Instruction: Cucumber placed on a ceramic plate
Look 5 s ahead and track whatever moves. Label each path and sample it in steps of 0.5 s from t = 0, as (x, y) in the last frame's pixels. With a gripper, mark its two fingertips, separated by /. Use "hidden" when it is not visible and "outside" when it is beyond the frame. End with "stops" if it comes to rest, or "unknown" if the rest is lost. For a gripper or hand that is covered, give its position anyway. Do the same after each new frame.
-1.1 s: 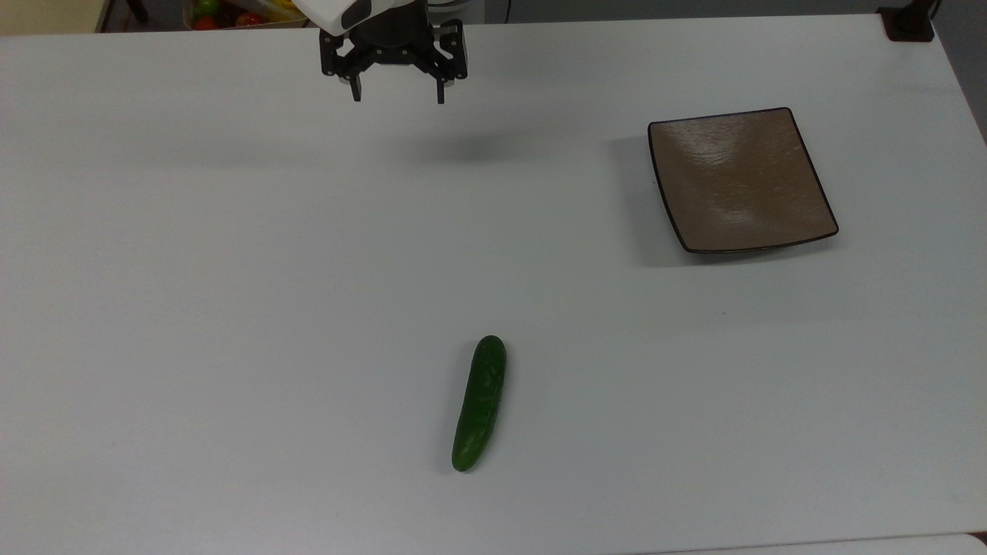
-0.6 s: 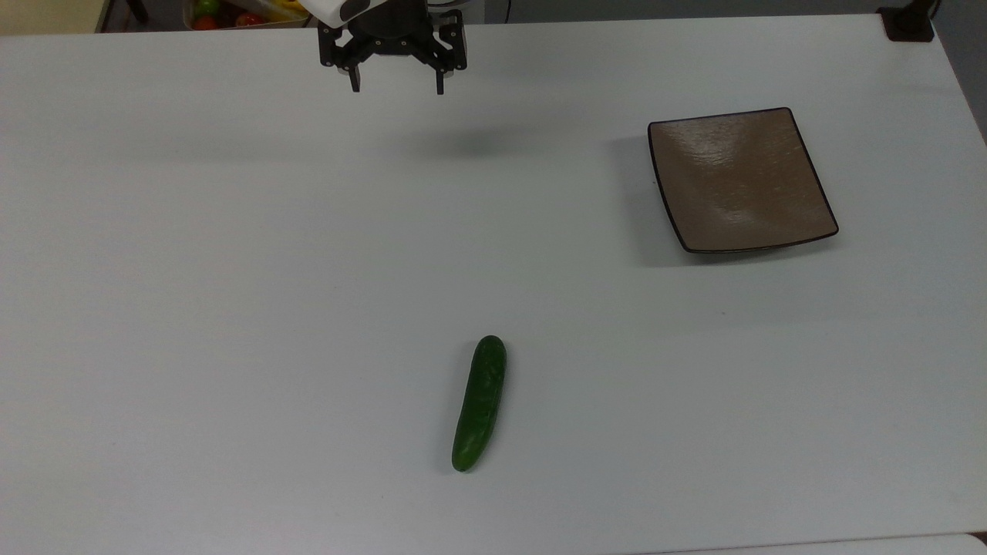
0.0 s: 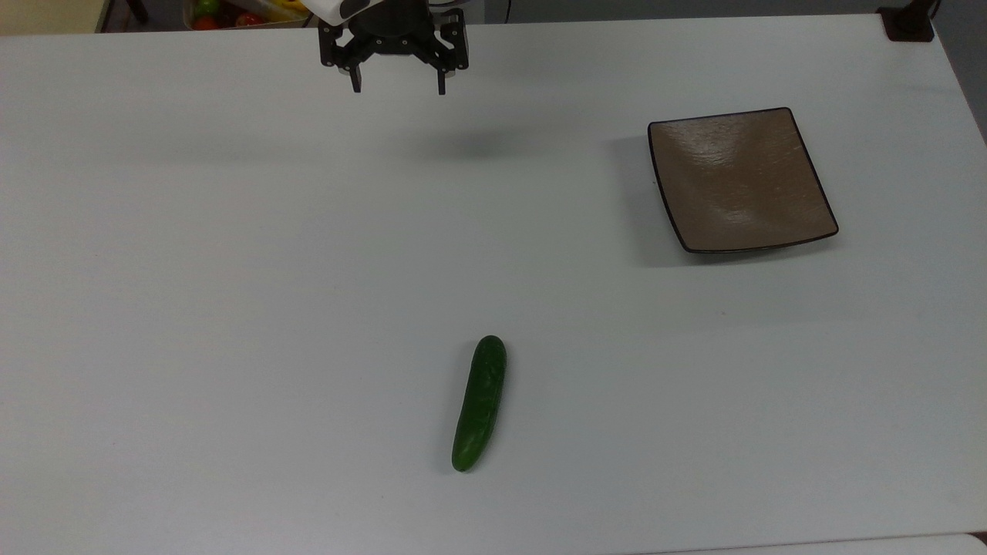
green cucumber: (480, 404) (480, 404) (480, 404) (480, 404) (480, 404) (461, 401) (466, 388) (565, 327) (708, 211) (725, 195) (735, 194)
gripper: (363, 87)/(439, 89) (388, 178)/(467, 184) (420, 291)/(492, 313) (436, 349)/(502, 377) (446, 366)/(509, 394) (454, 380)/(485, 395) (454, 376)/(486, 391) (552, 307)/(587, 316) (691, 188)/(725, 189) (692, 169)/(749, 169) (661, 155)/(725, 160)

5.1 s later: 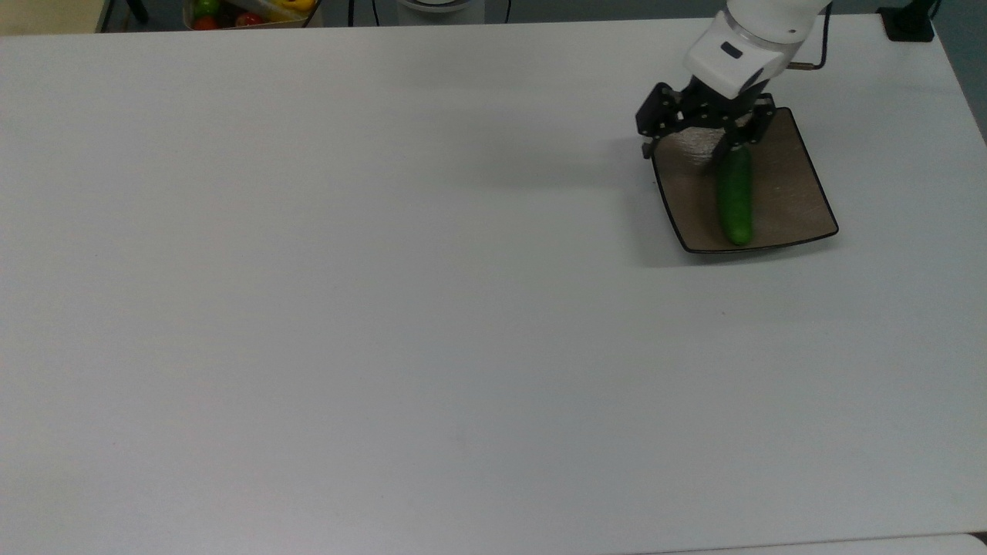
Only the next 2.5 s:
green cucumber: (736, 194) (716, 190) (740, 193) (722, 190) (740, 194) (742, 194)
gripper: (653, 153)/(718, 158) (579, 133)/(647, 141) (481, 109)/(556, 113) (362, 85)/(441, 88) (345, 68)/(425, 73) (352, 70)/(431, 74)

